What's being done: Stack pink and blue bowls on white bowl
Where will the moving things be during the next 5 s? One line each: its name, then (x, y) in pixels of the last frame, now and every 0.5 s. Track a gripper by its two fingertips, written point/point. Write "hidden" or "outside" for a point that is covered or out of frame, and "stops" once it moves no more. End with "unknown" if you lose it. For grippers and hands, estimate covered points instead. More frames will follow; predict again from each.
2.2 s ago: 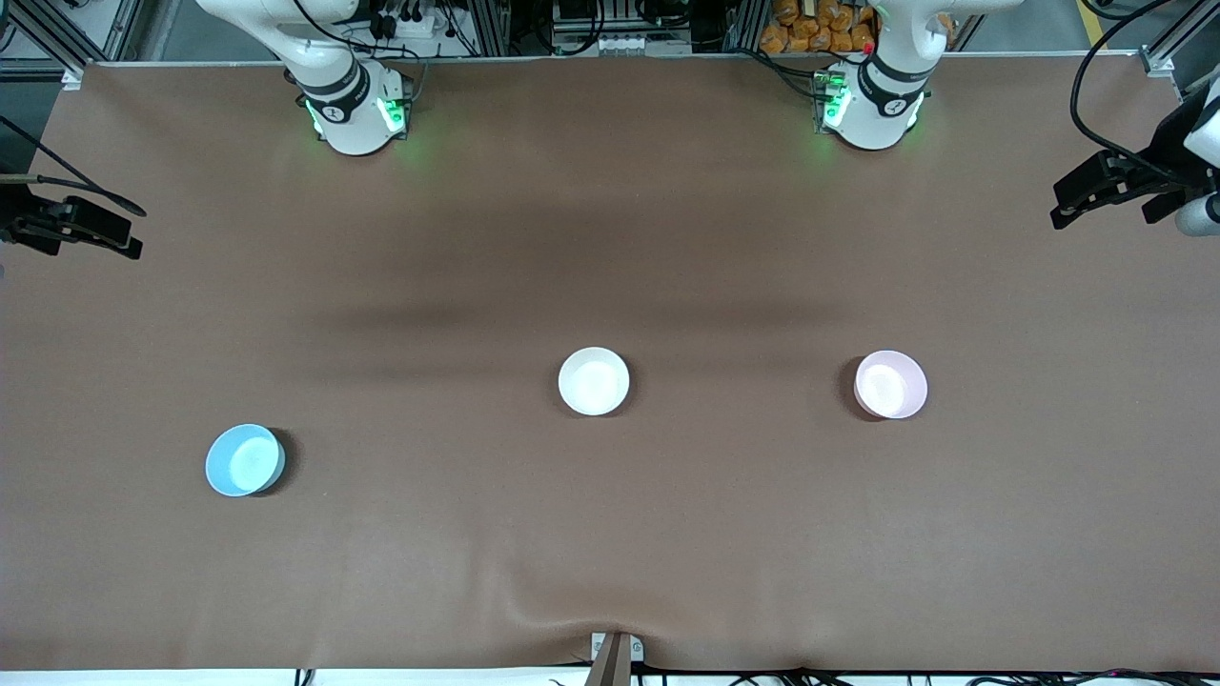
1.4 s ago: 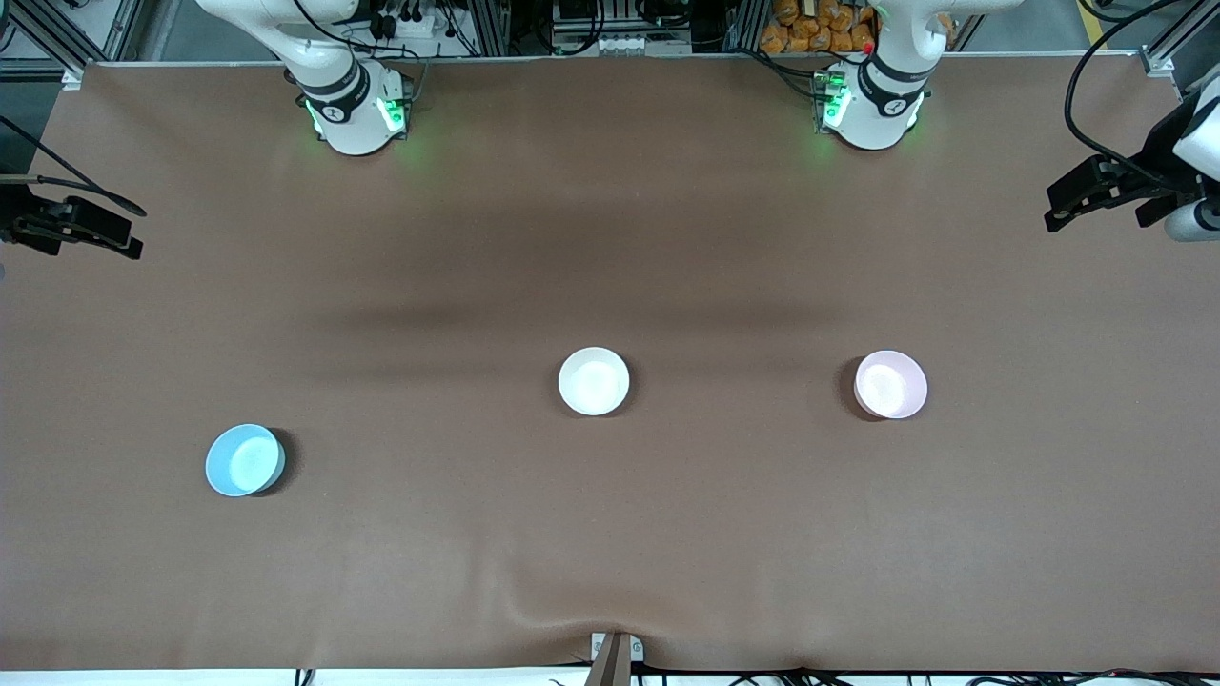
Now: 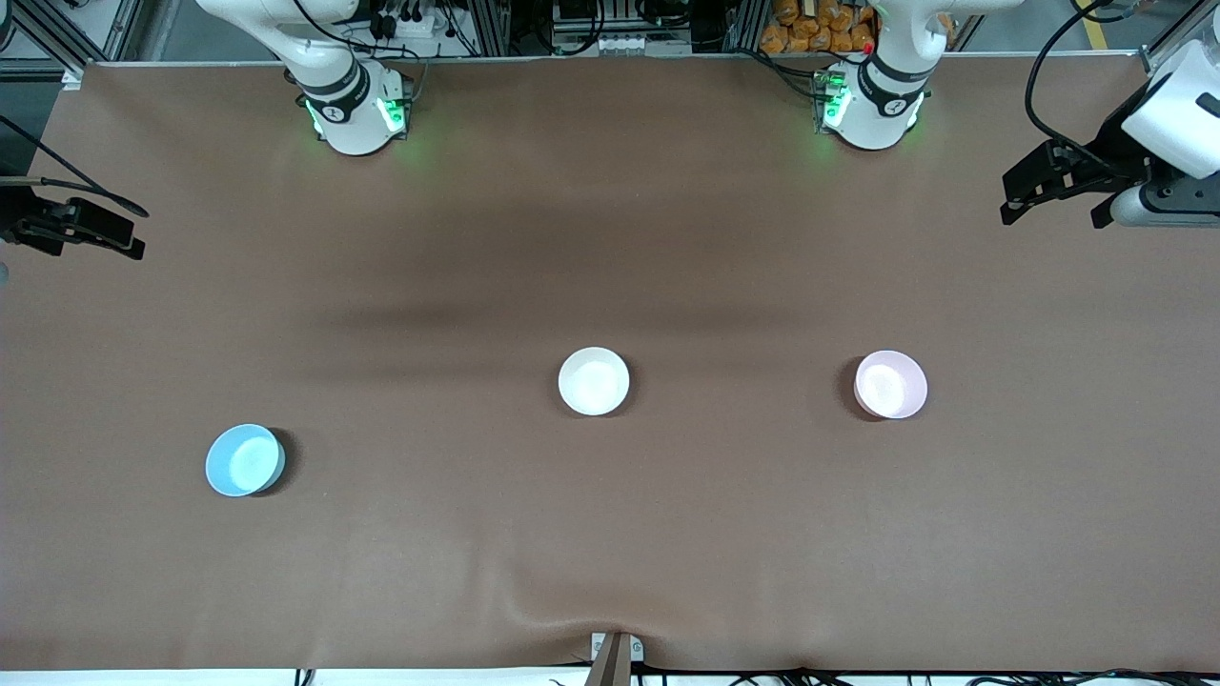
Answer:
pink bowl: (890, 385) (890, 385) (890, 385) (890, 385) (890, 385) (888, 386) (885, 387) (822, 363) (731, 358) (639, 363) (601, 375)
robot's left gripper: (1006, 219)/(1089, 221) (1017, 242)/(1099, 239) (979, 350)/(1046, 345) (942, 382)/(998, 377) (914, 391)/(964, 386) (910, 390)/(941, 386) (917, 387)/(919, 387) (858, 359)/(860, 359) (739, 338)/(741, 337) (664, 353)/(665, 353) (628, 366)/(629, 366)
robot's right gripper: (65, 248)/(138, 252) (65, 249)/(139, 252) (66, 249)/(139, 252) (68, 250)/(141, 253) (70, 251)/(143, 254) (73, 257)/(145, 261) (80, 299)/(146, 306) (130, 377)/(189, 386) (163, 411)/(211, 423) (179, 423)/(223, 437) (198, 438)/(228, 448)

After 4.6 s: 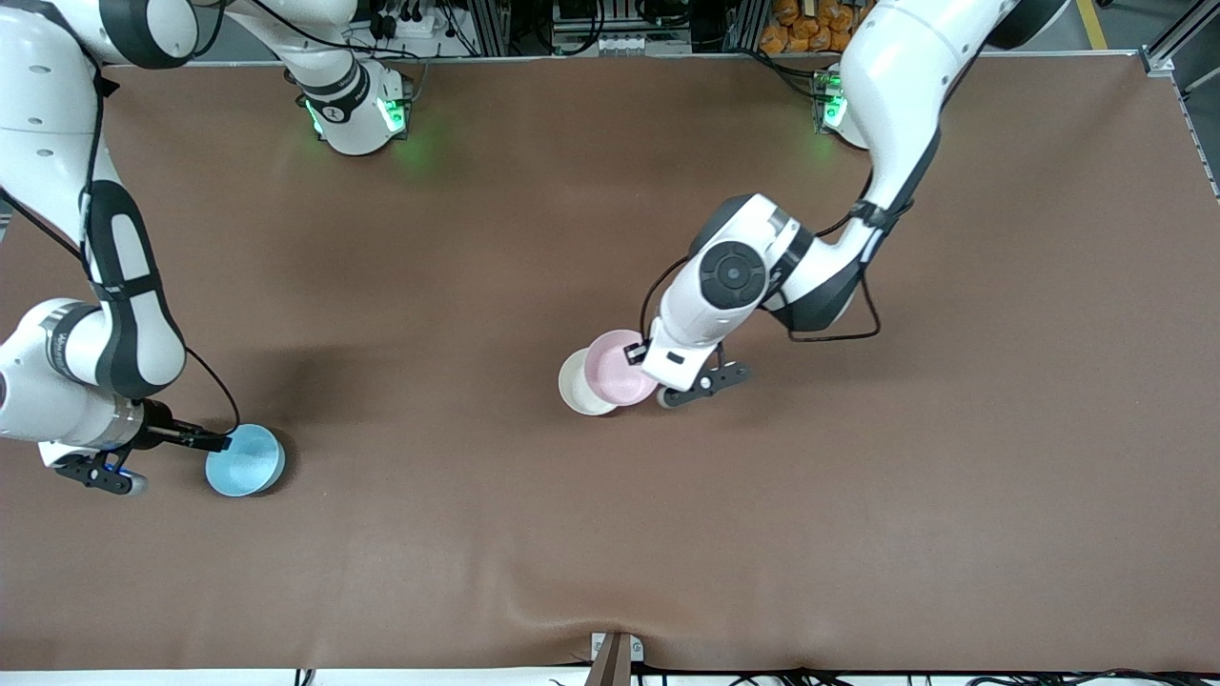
pink bowl: (621, 368) (594, 377) (588, 372) (591, 377) stops
blue bowl: (244, 459) (242, 459) (236, 456) (222, 450) (229, 443) (289, 431) (355, 420) (496, 395) (584, 376) stops
robot's left gripper: (650, 358)/(651, 357) (623, 367)/(625, 366) (616, 362)/(617, 361) (613, 369)/(624, 365) (628, 385)/(677, 365) (891, 337)/(958, 310) (1046, 294)/(1125, 276) (1068, 238)/(1152, 223) (1060, 237)/(1143, 223) (1058, 235)/(1141, 221) (1047, 233)/(1127, 220)
robot's right gripper: (181, 428)/(224, 443) (205, 441)/(224, 447) (214, 447)/(216, 447) (194, 446)/(196, 446) (183, 430)/(185, 430) (207, 419)/(209, 419) (330, 407)/(331, 408) (470, 381)/(472, 382) (557, 360)/(558, 361) (561, 365)/(563, 366) (549, 366)/(569, 379)

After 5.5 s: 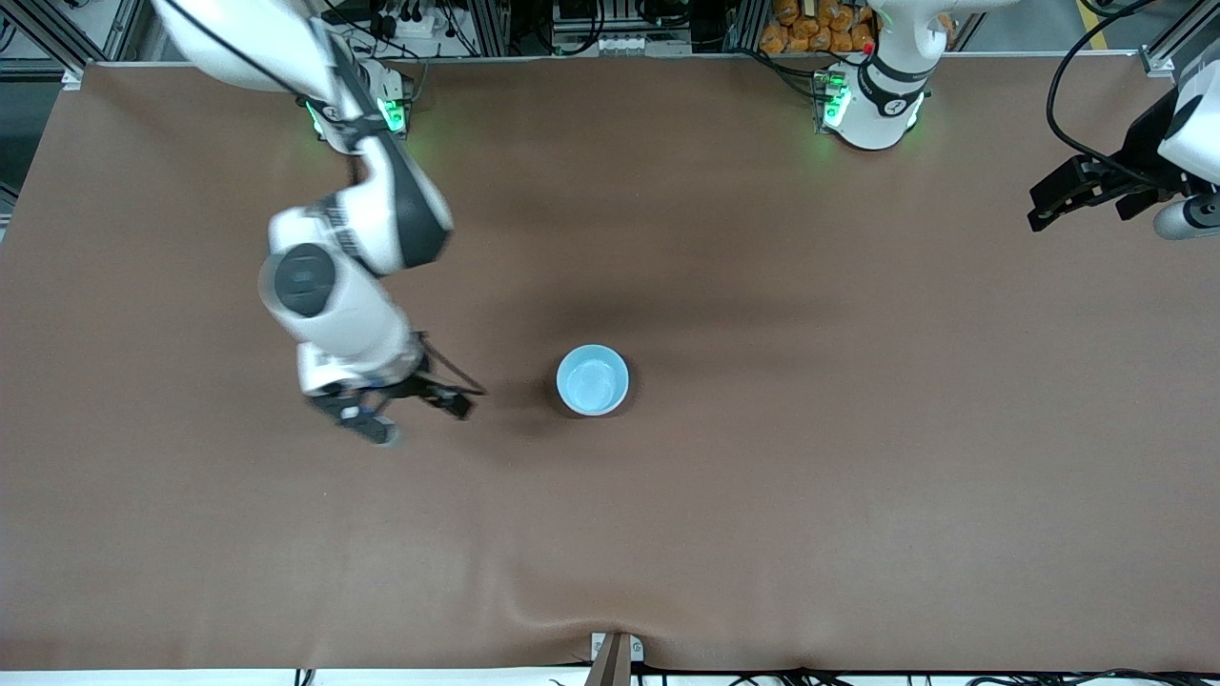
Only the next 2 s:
robot's right gripper: (415, 386)/(463, 412) (218, 359)/(277, 373) (94, 300)/(160, 299) (49, 246)/(120, 242) (59, 237)/(130, 236)

